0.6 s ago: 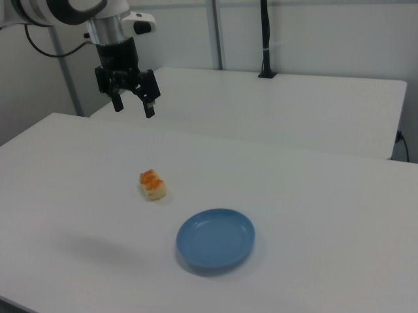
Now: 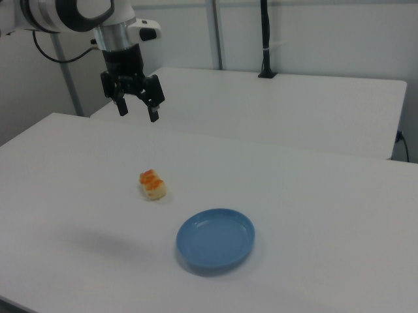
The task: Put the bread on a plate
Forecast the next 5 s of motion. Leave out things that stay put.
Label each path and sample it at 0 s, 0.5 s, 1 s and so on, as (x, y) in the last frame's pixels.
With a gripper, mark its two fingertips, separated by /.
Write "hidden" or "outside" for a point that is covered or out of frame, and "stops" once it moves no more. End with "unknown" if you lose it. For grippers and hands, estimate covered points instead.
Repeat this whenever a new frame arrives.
bread with orange topping: (153, 185) (153, 185) (153, 185) (153, 185) (153, 185) (153, 185) (153, 185) (153, 185) (153, 185) (153, 181) (149, 151)
gripper: (155, 120)/(127, 116) (155, 120)/(127, 116) (155, 121)/(127, 116) (156, 122)/(128, 117) (163, 127)/(129, 127) (164, 138)/(132, 149) (159, 160)/(131, 170) (161, 175)/(135, 185) (164, 180)/(138, 190) (158, 185)/(151, 188) (155, 152)/(147, 154)

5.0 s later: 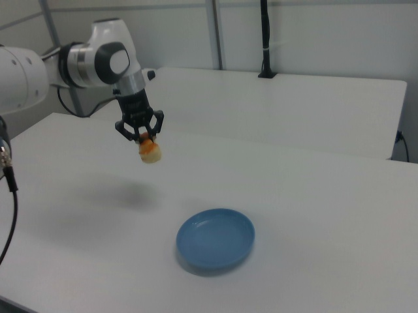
bread with orange topping: (149, 148) (163, 156) (183, 176) (206, 208) (214, 220) (222, 233) (226, 238) stops
gripper: (155, 148)/(146, 151) (163, 139)/(154, 139) (195, 173)/(186, 171) (216, 214)/(208, 211) (230, 230)/(219, 226) (237, 234)/(210, 225) (239, 209)/(210, 199) (192, 121)/(165, 110) (155, 109)/(130, 100) stops

